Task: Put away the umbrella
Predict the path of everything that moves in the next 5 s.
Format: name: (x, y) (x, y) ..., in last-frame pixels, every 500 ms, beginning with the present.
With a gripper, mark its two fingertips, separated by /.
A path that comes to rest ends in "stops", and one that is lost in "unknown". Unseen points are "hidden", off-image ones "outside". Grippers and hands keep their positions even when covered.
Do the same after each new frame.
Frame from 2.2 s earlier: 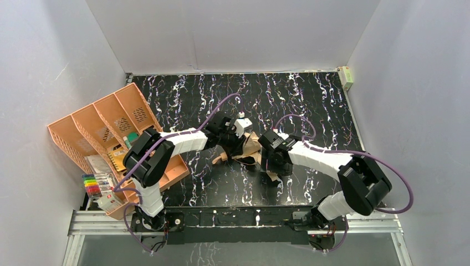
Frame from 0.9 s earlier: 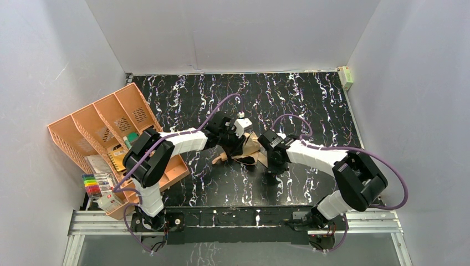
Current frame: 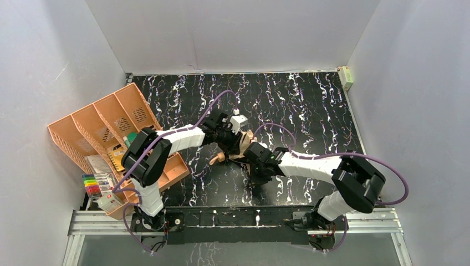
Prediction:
beige folded umbrella: (240, 148) (241, 152) (243, 158) (245, 158) (247, 158) (248, 158) (248, 158) (248, 158) (246, 158) stops
robot's left gripper: (235, 149)/(238, 152) (235, 152)/(237, 155) (240, 153)/(243, 157) (241, 152)/(243, 157) (242, 152)/(243, 157) (242, 152)/(243, 157) (242, 152)/(243, 157) (242, 152)/(243, 157) (242, 152)/(243, 157) (243, 154)/(243, 159) (242, 156)/(242, 161)
robot's right gripper: (253, 185)/(253, 185) (253, 189)/(253, 189) (255, 190)/(255, 190) (267, 178)/(279, 180) (270, 148)/(286, 147) (269, 153)/(280, 153) (268, 164)/(269, 164) (260, 166)/(260, 166) (255, 176)/(255, 177) (262, 148)/(280, 146) (250, 144)/(262, 133)

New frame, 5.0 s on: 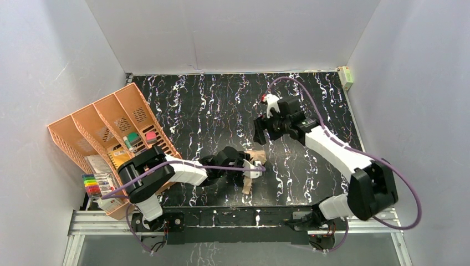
robot's left gripper: (243, 156)/(243, 161) (242, 157)/(241, 161) (242, 157)/(241, 162) (241, 157)/(241, 161) (234, 151)/(238, 167) (206, 133)/(224, 145) (208, 128)/(222, 139) (228, 138)/(234, 154) (234, 151)/(237, 165) (239, 161)/(239, 163) (238, 150)/(239, 154)
robot's right gripper: (254, 139)/(269, 131) (248, 155)/(255, 142) (250, 163)/(254, 150) (250, 163)/(253, 157) (250, 161)/(253, 154) (249, 156)/(253, 147) (248, 159)/(251, 150) (249, 164)/(251, 155) (249, 164)/(251, 156) (253, 165)/(254, 156) (249, 164)/(256, 150)

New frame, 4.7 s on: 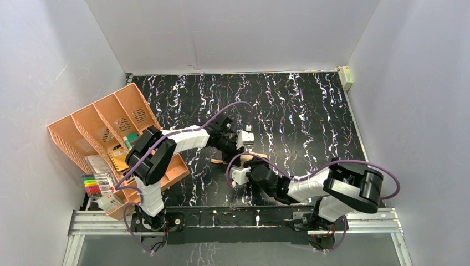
beige folded umbrella: (245, 160) (245, 150) (244, 146) (242, 144) (238, 145) (238, 145) (238, 145) (238, 145) (238, 145) (240, 146) (244, 149)
robot's left gripper: (239, 161)/(239, 164) (238, 150)/(239, 153) (237, 148)/(239, 151) (235, 149)/(238, 151) (231, 153)/(235, 153) (231, 153)/(235, 153) (231, 153)/(235, 153) (231, 153)/(235, 153) (231, 153)/(235, 153) (234, 156)/(238, 157) (237, 159)/(241, 160)
robot's right gripper: (253, 165)/(254, 156) (249, 163)/(257, 149) (263, 165)/(272, 165) (259, 160)/(267, 166) (249, 154)/(255, 162) (244, 151)/(247, 160) (245, 148)/(246, 157) (247, 149)/(247, 154) (249, 153)/(249, 153) (259, 152)/(259, 152) (262, 150)/(262, 150)

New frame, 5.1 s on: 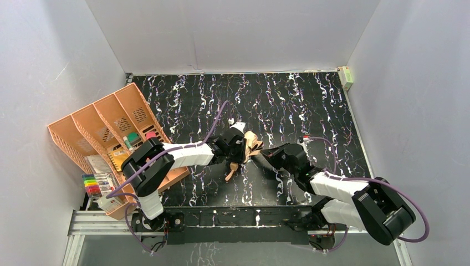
beige folded umbrella: (245, 150) (246, 151) (248, 153) (249, 158) (251, 164) (253, 168) (255, 168) (255, 168) (253, 167) (252, 160) (255, 149)
robot's left gripper: (237, 159)/(241, 160) (238, 160)/(242, 161) (239, 160)/(243, 162) (236, 158)/(240, 160) (240, 167)/(244, 169) (244, 173)/(247, 176) (247, 177)/(250, 180) (247, 177)/(250, 180) (247, 177)/(250, 180) (244, 172)/(246, 175) (246, 148)/(252, 160)
robot's right gripper: (263, 150)/(263, 150) (258, 143)/(258, 143) (253, 140)/(253, 140) (246, 136)/(247, 137) (250, 135)/(252, 139) (268, 138)/(269, 139) (257, 154)/(257, 154) (256, 161)/(256, 161) (254, 162)/(254, 162) (260, 151)/(261, 152) (274, 147)/(280, 149)

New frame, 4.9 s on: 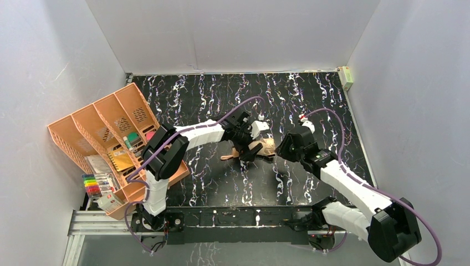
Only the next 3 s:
robot's left gripper: (247, 145)/(253, 160) (224, 130)/(237, 144) (218, 154)/(218, 154) (231, 149)/(231, 149) (214, 136)/(225, 139) (188, 123)/(209, 123) (165, 144)/(187, 141)
robot's right gripper: (276, 149)/(282, 152) (281, 142)/(288, 143) (275, 142)/(281, 142) (272, 145)/(276, 145) (281, 128)/(289, 129) (290, 116)/(313, 113) (299, 133)/(322, 131)

